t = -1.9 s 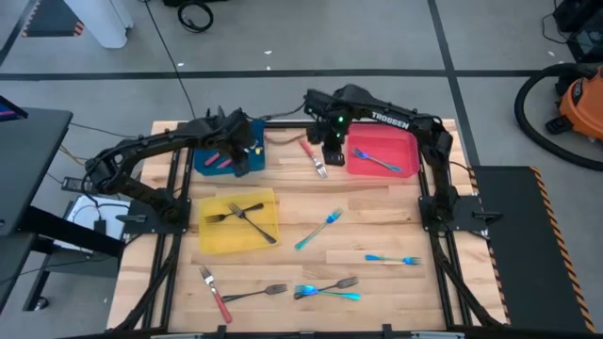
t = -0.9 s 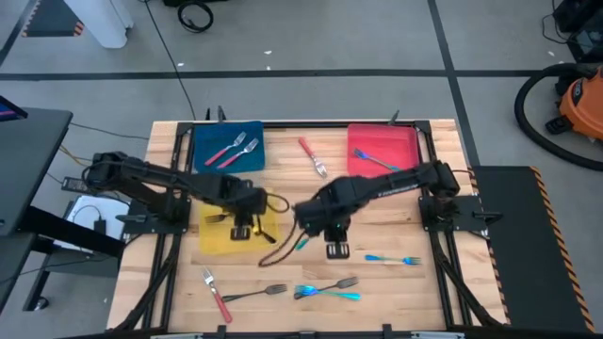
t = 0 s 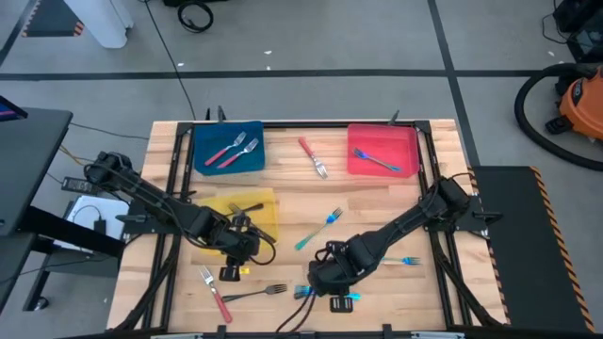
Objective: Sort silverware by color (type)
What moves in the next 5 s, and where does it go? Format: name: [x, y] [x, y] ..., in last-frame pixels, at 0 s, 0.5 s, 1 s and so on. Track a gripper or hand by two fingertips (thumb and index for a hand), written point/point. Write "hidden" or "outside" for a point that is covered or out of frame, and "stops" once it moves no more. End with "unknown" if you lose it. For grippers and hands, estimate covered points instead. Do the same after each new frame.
iridescent blue fork: [327, 293] [327, 293] [327, 293] [327, 292] [326, 291] [326, 289] [329, 280] [337, 249] [355, 183] [376, 147] [383, 147]
robot's left gripper: [251, 253]/[250, 261] [253, 254]/[251, 262] [253, 254]/[251, 262] [255, 255]/[254, 263] [255, 255]/[254, 263] [255, 255]/[254, 263] [258, 252]/[257, 259] [265, 228]/[265, 236] [263, 208]/[263, 216] [259, 194]/[260, 201] [258, 196]/[259, 203]
robot's right gripper: [332, 289]/[331, 280] [329, 298]/[329, 289] [334, 303]/[334, 294] [335, 299]/[335, 290] [335, 291]/[336, 283] [335, 284]/[335, 283] [335, 295]/[335, 294] [340, 249]/[340, 248] [356, 183]/[356, 182] [382, 148]/[382, 147] [388, 149]/[389, 148]

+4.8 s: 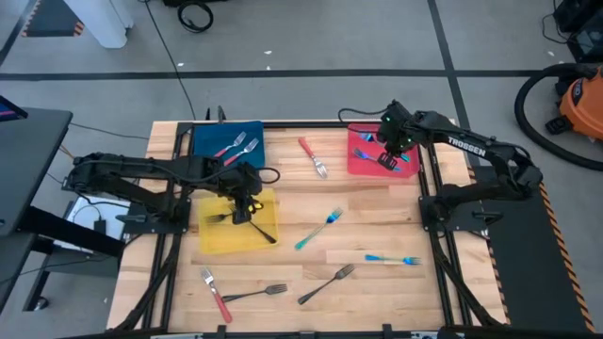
robot's left gripper: [258, 195]/[259, 202] [261, 200]/[261, 207] [261, 200]/[261, 207] [261, 205]/[261, 213] [252, 242]/[252, 250] [249, 277]/[249, 285] [256, 287]/[257, 295] [257, 287]/[258, 295] [255, 291]/[255, 299] [252, 287]/[253, 294] [252, 285]/[252, 286]
robot's right gripper: [388, 151]/[388, 150] [387, 155]/[388, 154] [384, 155]/[386, 152] [380, 152]/[384, 148] [363, 153]/[367, 149] [353, 160]/[357, 156] stops

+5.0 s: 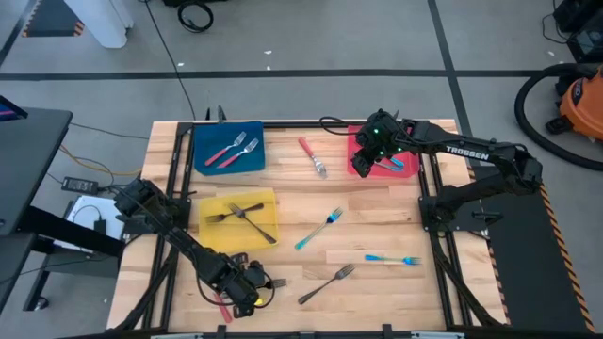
dark metal fork: [254, 287] [237, 270] [222, 241] [227, 229] [232, 217] [236, 218] stops
robot's left gripper: [252, 285]/[252, 286] [245, 273]/[245, 273] [230, 248]/[230, 248] [229, 217]/[229, 217] [235, 217]/[235, 217] [237, 212]/[238, 218] [286, 208]/[288, 214] [306, 217]/[308, 223] [322, 223]/[324, 229] stops
robot's right gripper: [351, 161]/[355, 157] [351, 161]/[355, 157] [351, 163]/[354, 159] [346, 175]/[349, 170] [344, 186]/[346, 180] [337, 201]/[337, 194] [334, 190]/[335, 182] [333, 180]/[335, 173] stops

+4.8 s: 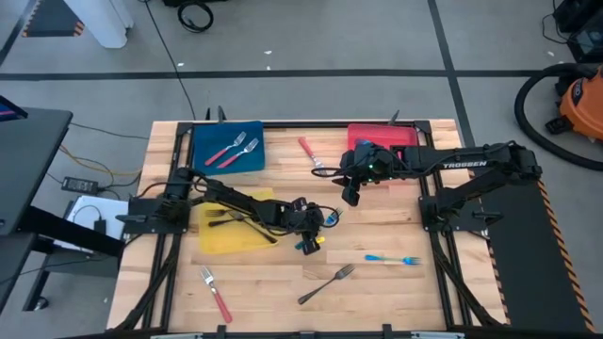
iridescent blue fork: [319, 229] [318, 227] [311, 221] [284, 179] [256, 137] [226, 128] [237, 132] [294, 127] [312, 119] [317, 110] [321, 109]
robot's left gripper: [319, 225]/[320, 231] [318, 225]/[319, 227] [312, 219]/[312, 220] [293, 178]/[293, 179] [254, 137]/[255, 138] [232, 127]/[233, 127] [245, 130]/[246, 130] [293, 128]/[293, 129] [312, 120]/[312, 120] [319, 109]/[319, 109] [320, 108]/[320, 109]
robot's right gripper: [333, 181]/[335, 175] [333, 181]/[335, 175] [333, 181]/[335, 174] [333, 172]/[335, 165] [336, 167]/[338, 160] [339, 171]/[342, 165] [336, 169]/[338, 162] [319, 152]/[322, 145] [322, 135]/[327, 129] [324, 119]/[330, 114] [325, 114]/[330, 109]

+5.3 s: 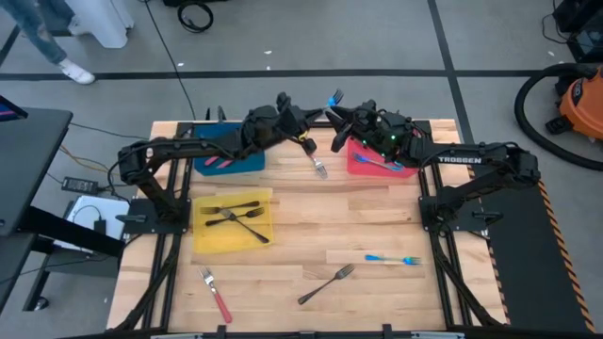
iridescent blue fork: [322, 111] [324, 117] [334, 120] [353, 119] [370, 122] [382, 132] [389, 143] [389, 149] stops
robot's left gripper: [322, 111]/[322, 112] [325, 118]/[325, 118] [323, 116]/[324, 118] [318, 110]/[322, 118] [304, 115]/[308, 123] [293, 119]/[296, 126] [276, 122]/[279, 129] [266, 131]/[270, 138] [264, 133]/[267, 140] [258, 138]/[261, 145] [255, 140]/[259, 147]
robot's right gripper: [326, 111]/[331, 106] [319, 113]/[324, 108] [321, 112]/[321, 111] [338, 105]/[338, 105] [355, 108]/[355, 108] [371, 120]/[371, 120] [379, 134]/[379, 134] [381, 144]/[381, 144] [377, 147]/[379, 146] [371, 136]/[374, 133] [371, 131]/[374, 128]

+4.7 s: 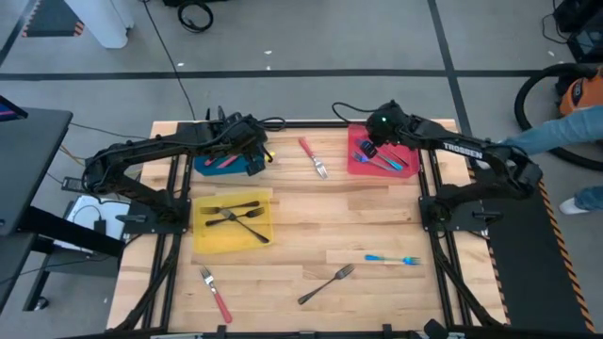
human hand: outside outside outside [510, 83]/[503, 84] [541, 94]/[534, 94] [574, 79]/[566, 79] outside outside outside outside outside
robot's left gripper: [257, 139]/[260, 146] [261, 140]/[263, 148] [290, 124]/[291, 132] [274, 157]/[275, 164] [262, 201]/[266, 207] [245, 227]/[252, 231] [221, 261]/[229, 262] [220, 283]/[228, 284] [220, 280]/[224, 287] [221, 279]/[220, 287] [210, 281]/[207, 289]

